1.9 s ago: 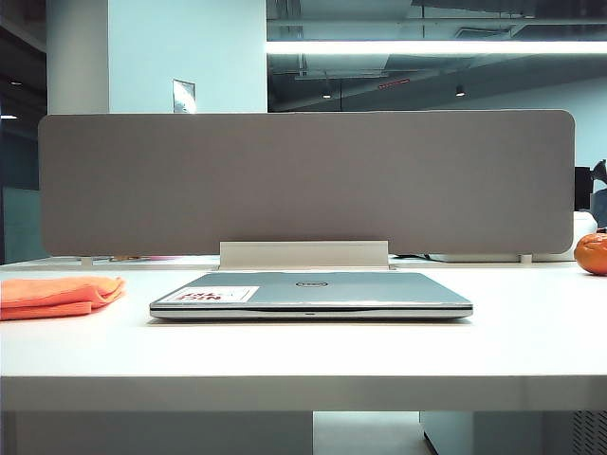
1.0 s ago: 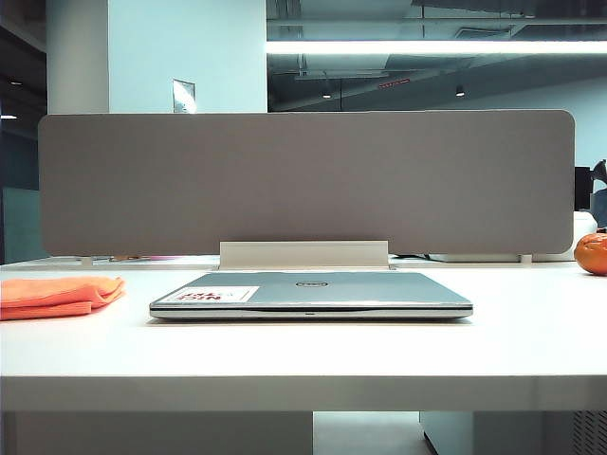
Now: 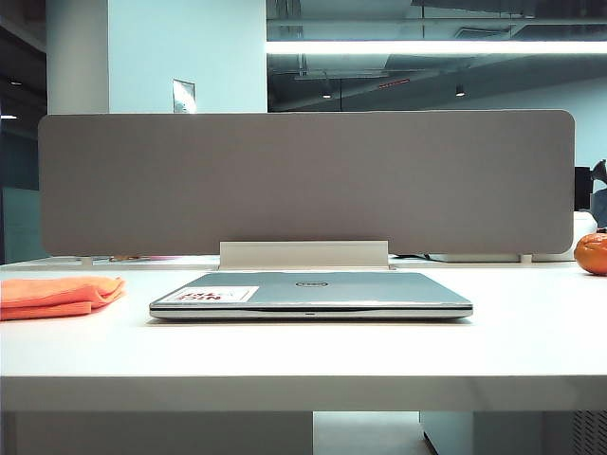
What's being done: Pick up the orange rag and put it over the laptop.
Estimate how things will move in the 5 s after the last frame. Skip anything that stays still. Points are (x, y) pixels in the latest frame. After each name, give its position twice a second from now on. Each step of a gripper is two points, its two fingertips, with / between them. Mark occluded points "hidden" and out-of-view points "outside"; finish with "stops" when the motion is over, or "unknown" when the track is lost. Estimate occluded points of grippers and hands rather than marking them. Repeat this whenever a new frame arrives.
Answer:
orange rag: (57, 297) (57, 297) (57, 297) (57, 297) (57, 297) (57, 297) (57, 297) (57, 297) (57, 297) (60, 296) (103, 251)
robot's left gripper: outside outside outside outside outside outside outside outside outside outside (79, 207)/(82, 204)

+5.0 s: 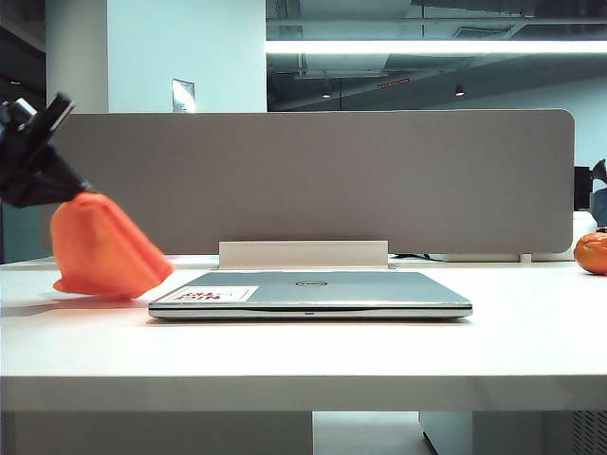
orange rag: (105, 249) (234, 199) (327, 201) (327, 255) (303, 272) (295, 275) stops
robot's left gripper: (86, 202)/(88, 200) (229, 92)/(230, 89) (318, 129)/(320, 126) (287, 230)/(290, 228) (239, 263)/(267, 248) (192, 233)/(238, 217) (166, 165)/(169, 164) (144, 137)/(146, 136) (127, 54)/(130, 54) (73, 44)/(75, 43) outside

